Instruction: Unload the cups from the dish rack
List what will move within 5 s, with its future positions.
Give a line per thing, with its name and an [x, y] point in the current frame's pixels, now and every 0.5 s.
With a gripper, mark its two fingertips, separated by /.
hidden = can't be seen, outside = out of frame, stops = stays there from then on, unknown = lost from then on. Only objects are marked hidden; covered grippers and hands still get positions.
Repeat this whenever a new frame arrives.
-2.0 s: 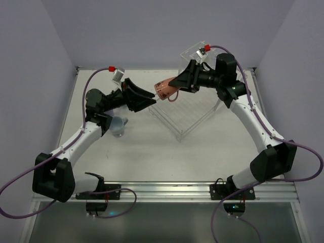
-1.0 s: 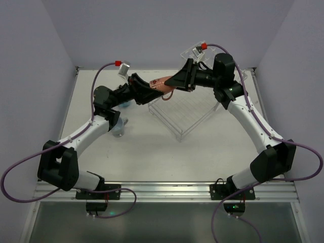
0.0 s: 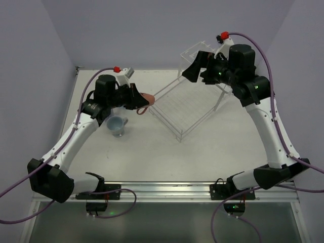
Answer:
pink patterned mug: [144, 101] [138, 121] [132, 138] stops
robot's left gripper: [147, 102]/[148, 102] [143, 127]/[144, 127] [138, 138]/[139, 138] [137, 142]/[138, 142] [136, 141]/[140, 142] [134, 140]/[141, 142] [133, 134]/[142, 135] [133, 128]/[142, 129] [133, 125]/[143, 127] [131, 123]/[142, 125] [134, 112]/[144, 114]
robot's right gripper: [183, 73]/[200, 74] [192, 76]/[211, 77] [205, 75]/[226, 76] [212, 71]/[234, 73] [210, 67]/[231, 69] [208, 61]/[228, 62] [206, 60]/[226, 61] [206, 58]/[224, 59] [208, 59]/[220, 59] [209, 58]/[219, 59] [210, 57]/[220, 58]

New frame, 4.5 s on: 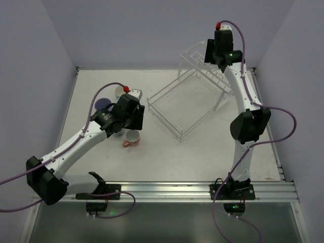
clear glass cup: [208, 65] [209, 63] [209, 59] [206, 61] [194, 76] [186, 79] [177, 81] [170, 81] [162, 93] [153, 130] hidden
robot's left gripper: [131, 122]/[142, 124] [134, 112]/[145, 113] [150, 102]/[160, 104] [161, 83]/[165, 84] [165, 84]/[165, 88] [168, 85]/[167, 89] [174, 85]/[173, 89] [176, 83]/[176, 83] [164, 93]/[165, 93] [156, 137]/[157, 138] [152, 148]/[153, 149]
robot's right gripper: [209, 58]/[219, 59] [210, 56]/[220, 57] [212, 49]/[223, 51] [207, 55]/[217, 58] [193, 70]/[199, 73] [185, 75]/[189, 77] [178, 77]/[181, 79] [172, 78]/[176, 79] [180, 79]/[194, 80] [197, 97]/[215, 97] [203, 107]/[222, 108]

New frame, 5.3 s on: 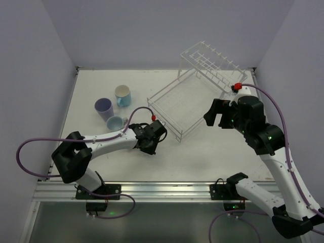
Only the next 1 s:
robot's left gripper: [150, 152]/[151, 152] [149, 151]/[154, 153] [144, 146]/[160, 152]
robot's right gripper: [205, 115]/[224, 116] [207, 120]/[226, 121] [206, 125]/[225, 125]

